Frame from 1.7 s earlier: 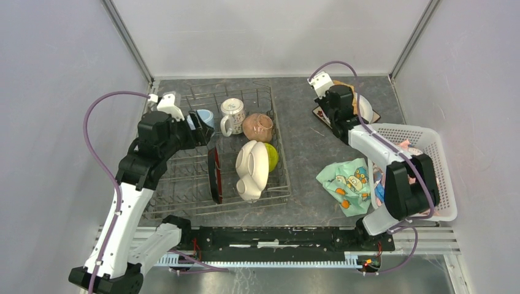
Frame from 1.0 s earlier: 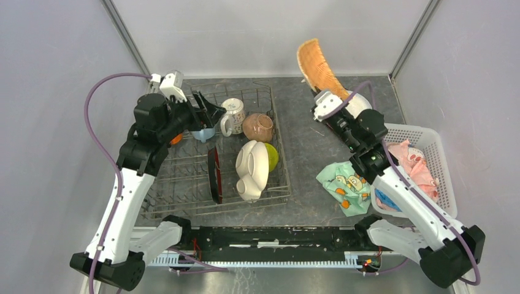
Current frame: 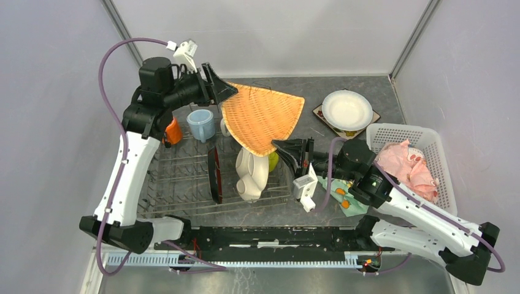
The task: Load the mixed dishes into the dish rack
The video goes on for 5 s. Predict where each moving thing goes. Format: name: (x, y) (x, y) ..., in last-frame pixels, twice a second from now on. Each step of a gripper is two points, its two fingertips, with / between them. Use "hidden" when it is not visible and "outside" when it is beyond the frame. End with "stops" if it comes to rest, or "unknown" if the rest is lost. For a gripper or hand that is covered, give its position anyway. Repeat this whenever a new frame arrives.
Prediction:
orange fan-shaped woven plate: (261, 115) (251, 122) (216, 116) (183, 130) (174, 152) (178, 163) (184, 170) stops
robot's left gripper: (225, 91)/(237, 90) (230, 95)/(230, 95) (193, 89)/(193, 89) (148, 110)/(148, 110) (147, 136)/(147, 136) (157, 138)/(157, 138) (163, 144)/(163, 144) (163, 143)/(163, 143) (159, 140)/(159, 140) (162, 143)/(162, 143) (165, 143)/(165, 143)
robot's right gripper: (271, 144)/(271, 143) (268, 156)/(268, 145) (273, 169)/(280, 142) (283, 155)/(298, 129) (285, 151)/(303, 126) (287, 151)/(304, 127) (288, 153)/(304, 129) (290, 153)/(307, 130) (293, 152)/(311, 129) stops

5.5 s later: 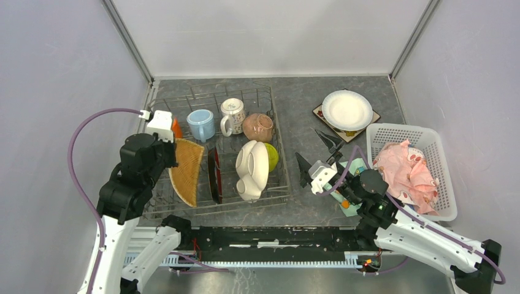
orange fan-shaped woven plate: (186, 171) (189, 171) (194, 172) (197, 174) (204, 179) stops
robot's left gripper: (173, 143)/(176, 143) (179, 145)/(185, 146) (187, 146)/(195, 147) (192, 149)/(202, 151) (192, 147)/(206, 149) (189, 137)/(206, 137) (187, 144)/(207, 145) (169, 149)/(194, 149) (166, 146)/(193, 146) (164, 145)/(191, 145) (162, 143)/(189, 142)
robot's right gripper: (295, 152)/(313, 130) (296, 152)/(315, 130) (297, 152)/(316, 130) (297, 152)/(316, 130) (295, 153)/(314, 131) (290, 131)/(315, 115) (321, 111)/(334, 105) (317, 107)/(326, 101) (323, 118)/(330, 112) (331, 120)/(336, 115) (335, 119)/(337, 117)

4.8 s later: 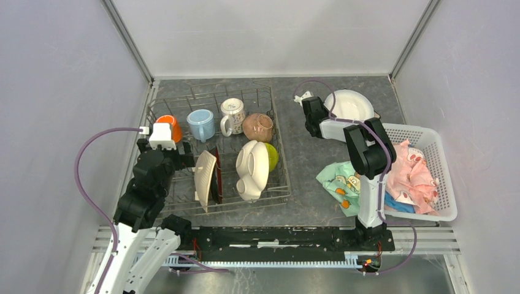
round white plate: (349, 110) (346, 112) (339, 114) (324, 113) (297, 109) (270, 105) (254, 106) (247, 110) (242, 113) (228, 114) (190, 117)
robot's left gripper: (164, 145)/(190, 144) (162, 141)/(189, 140) (174, 140)/(199, 139) (190, 134)/(210, 131) (209, 121)/(223, 116) (213, 97)/(227, 90) (216, 98)/(226, 93) (222, 100)/(222, 100) (218, 103)/(218, 103) (203, 101)/(203, 101) (167, 105)/(167, 105)
robot's right gripper: (334, 118)/(336, 116) (332, 119)/(334, 117) (327, 126)/(329, 125) (326, 120)/(328, 118) (317, 98)/(319, 96) (274, 113)/(274, 111) (254, 134)/(254, 132) (250, 137)/(250, 135) (248, 141)/(248, 133) (250, 153)/(252, 132) (257, 158)/(263, 135)

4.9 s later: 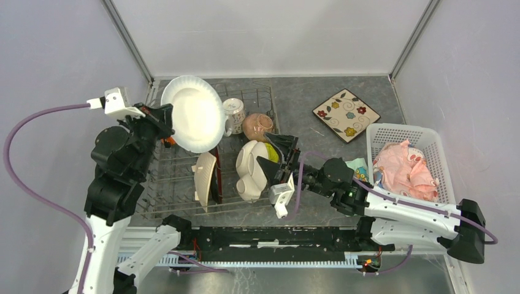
round white plate: (193, 114) (172, 145) (164, 161) (168, 169) (170, 172) (170, 172) (171, 171) (173, 172) (180, 175) (184, 178) (185, 179)
robot's left gripper: (169, 104)/(169, 104) (154, 131)/(154, 131) (149, 146)/(149, 146) (160, 155)/(160, 155) (160, 154)/(160, 154) (162, 153)/(162, 153) (159, 154)/(159, 154) (162, 154)/(162, 154) (169, 150)/(176, 151) (175, 146)/(188, 145) (185, 149)/(196, 149)
robot's right gripper: (256, 158)/(262, 135) (266, 153)/(278, 130) (271, 151)/(284, 129) (272, 151)/(285, 129) (274, 151)/(288, 129) (276, 152)/(290, 130) (277, 152)/(292, 131) (280, 151)/(295, 130) (281, 153)/(296, 132) (273, 152)/(291, 129) (288, 117)/(313, 103)

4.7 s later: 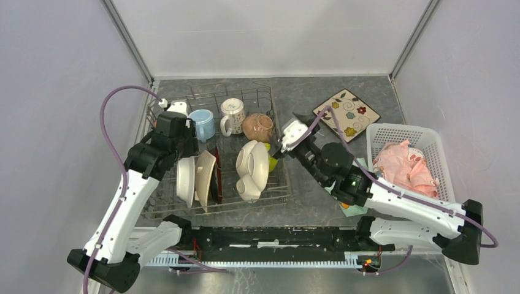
square floral plate: (346, 115) (346, 115) (346, 115) (346, 115) (346, 115) (346, 115) (347, 114) (348, 113) (340, 116) (335, 120) (330, 118)
robot's left gripper: (182, 146)/(195, 145) (188, 153)/(195, 153) (184, 147)/(201, 145) (180, 138)/(205, 138) (182, 140)/(206, 140) (183, 137)/(207, 137) (183, 131)/(208, 132) (184, 129)/(209, 129) (197, 116)/(220, 116) (211, 104)/(232, 104) (202, 118)/(223, 118)
robot's right gripper: (270, 133)/(293, 112) (292, 116)/(316, 105) (311, 116)/(334, 105) (325, 131)/(332, 123) (325, 128)/(329, 120) (329, 131)/(333, 124) (336, 129)/(339, 124) (340, 124)/(340, 124) (331, 124)/(331, 124) (327, 129)/(327, 129) (318, 134)/(318, 134)

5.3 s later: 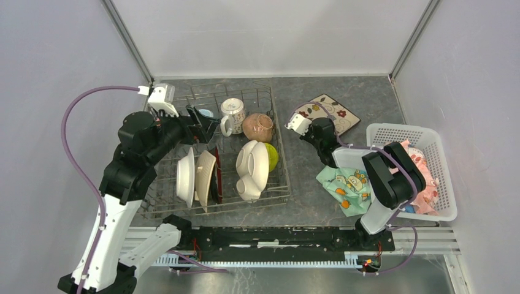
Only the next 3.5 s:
square floral plate: (327, 117) (325, 118) (325, 120) (325, 120) (324, 120) (324, 120) (320, 114) (316, 109)
robot's right gripper: (315, 129)/(315, 129) (310, 137)/(312, 132) (308, 130)/(323, 126) (324, 126)/(343, 134) (326, 130)/(343, 141) (324, 131)/(340, 142) (317, 125)/(330, 134) (315, 123)/(322, 128)

